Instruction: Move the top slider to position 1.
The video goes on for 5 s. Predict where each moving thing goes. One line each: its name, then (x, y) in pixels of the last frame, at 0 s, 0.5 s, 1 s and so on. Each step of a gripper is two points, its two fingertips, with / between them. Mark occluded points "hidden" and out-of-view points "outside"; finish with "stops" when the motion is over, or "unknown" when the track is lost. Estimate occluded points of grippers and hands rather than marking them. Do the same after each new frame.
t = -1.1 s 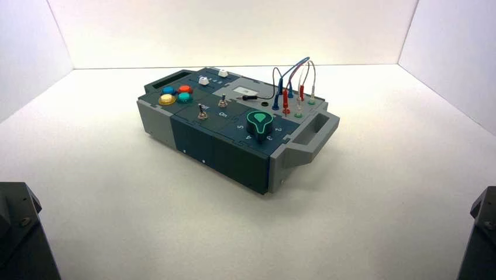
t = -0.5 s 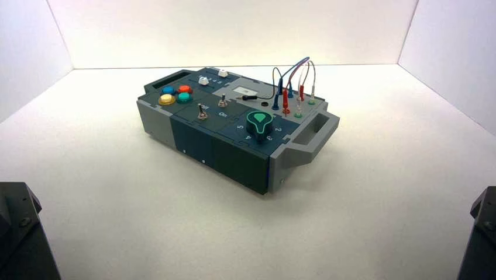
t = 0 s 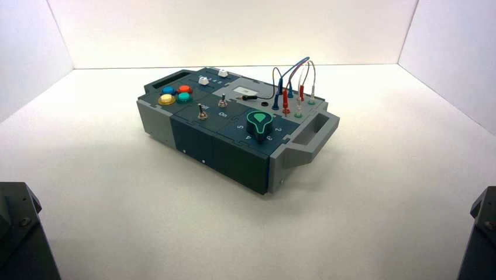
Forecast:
white slider knob: (223, 73) (223, 73) (223, 73) (223, 73) hidden hidden hidden hidden hidden hidden (207, 69)
robot's left gripper: outside (228, 24)/(228, 24) (244, 59)/(244, 59) (229, 62)/(229, 62) (230, 71)/(230, 71) (230, 71)/(230, 71) (228, 71)/(229, 71) (222, 70)/(222, 70) (214, 70)/(214, 70) (213, 71)/(213, 71) (231, 68)/(231, 68)

